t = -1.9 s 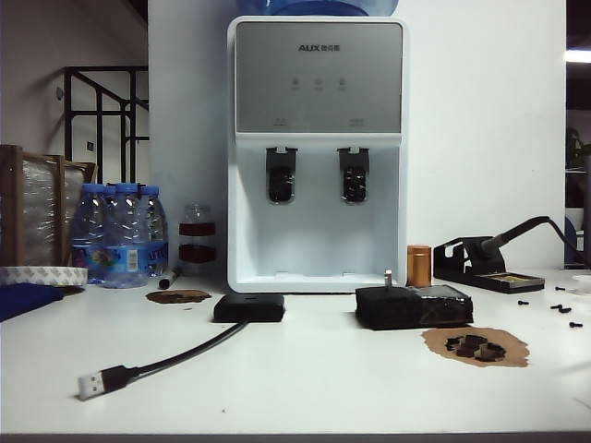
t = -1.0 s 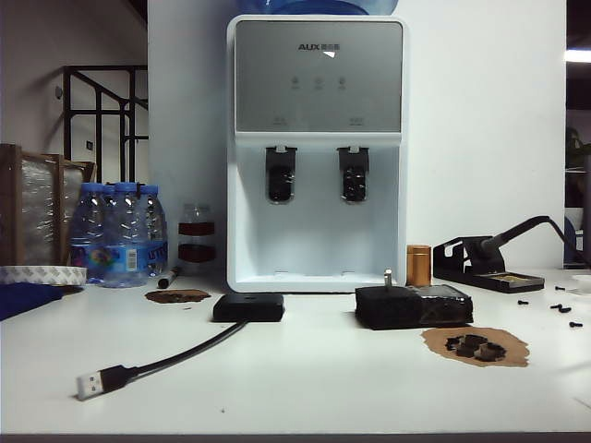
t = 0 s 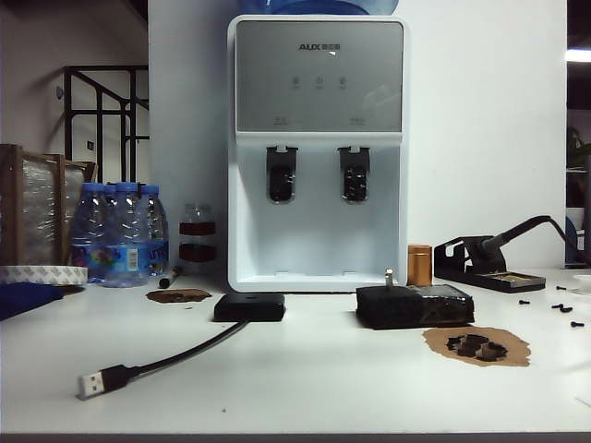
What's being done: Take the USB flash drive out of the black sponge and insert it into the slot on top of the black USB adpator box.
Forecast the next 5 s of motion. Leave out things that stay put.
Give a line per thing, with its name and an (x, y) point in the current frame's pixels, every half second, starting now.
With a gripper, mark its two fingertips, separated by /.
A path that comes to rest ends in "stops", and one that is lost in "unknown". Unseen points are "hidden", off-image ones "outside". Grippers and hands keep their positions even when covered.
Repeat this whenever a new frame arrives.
silver USB flash drive: (389, 281) (389, 281) (389, 281) (389, 281) hidden hidden hidden hidden hidden hidden (410, 44)
black taped sponge: (414, 307) (414, 307) (414, 307) (414, 307) (414, 307) (413, 307) (413, 307) (414, 301) (410, 306) (395, 301) (395, 301)
robot's left gripper: (133, 10)/(133, 10) (240, 139)/(240, 139) (336, 192)/(336, 192) (345, 260)/(345, 260) (368, 251)/(368, 251) (372, 275)/(372, 275) (383, 286)/(383, 286) (390, 272)/(390, 272) (393, 292)/(393, 292) (376, 267)/(376, 267) (326, 248)/(326, 248)
robot's right gripper: outside (377, 60)/(410, 65) (359, 209)/(396, 215) (365, 242)/(401, 245) (357, 279)/(390, 281) (358, 285)/(385, 284) (372, 289)/(378, 288) (378, 271)/(384, 270) (374, 272)/(379, 269) (406, 243)/(412, 242) (398, 130)/(404, 131)

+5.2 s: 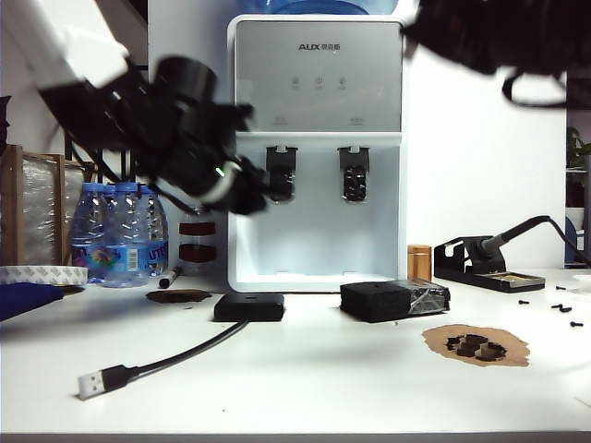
silver USB flash drive: (410, 44) (327, 14) (249, 160) (253, 245) (253, 270) (254, 277) (254, 283) stops
robot's left gripper: (260, 205)/(260, 205) (158, 210)/(158, 210) (96, 190)/(96, 190) (79, 196)/(79, 196) stops
robot's right gripper: (395, 18)/(400, 21) outside (232, 148)/(233, 150) (236, 257)/(237, 256) (226, 273)/(227, 271) (245, 280)/(246, 277) (234, 279)/(235, 277) (234, 280)/(236, 278) (238, 281)/(239, 280) (239, 279)/(240, 277) (232, 283)/(233, 282)

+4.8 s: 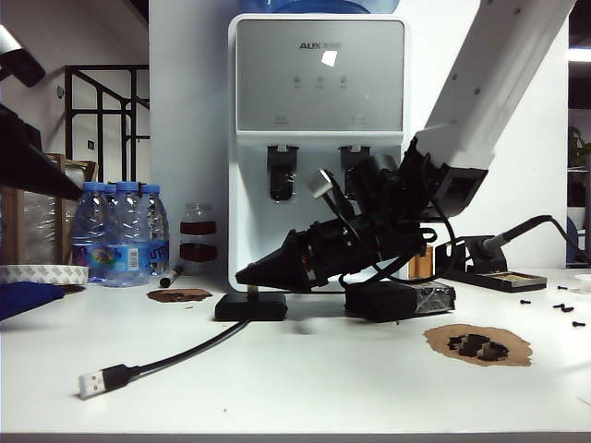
robot's left gripper: (79, 196)/(79, 196) (79, 196)/(79, 196) (79, 196)/(79, 196) (79, 196)/(79, 196) (79, 196)/(79, 196) (78, 196)/(78, 196) (79, 201)/(79, 201) (79, 201)/(79, 201) (87, 195)/(87, 195) (61, 173)/(61, 173) (27, 100)/(27, 100)
robot's right gripper: (233, 278)/(234, 277) (233, 286)/(234, 284) (240, 292)/(241, 292) (240, 305)/(241, 305) (240, 307)/(243, 305) (237, 298)/(242, 295) (240, 288)/(245, 288) (241, 240)/(249, 243) (260, 148)/(268, 152) (326, 122)/(328, 123) (475, 77)/(479, 78)

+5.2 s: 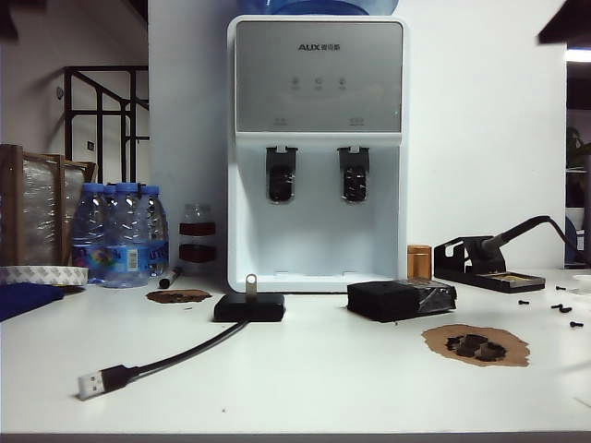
robot's left gripper: (19, 37)/(19, 37) outside outside outside outside stops
robot's right gripper: (538, 40)/(541, 40) outside outside outside outside stops

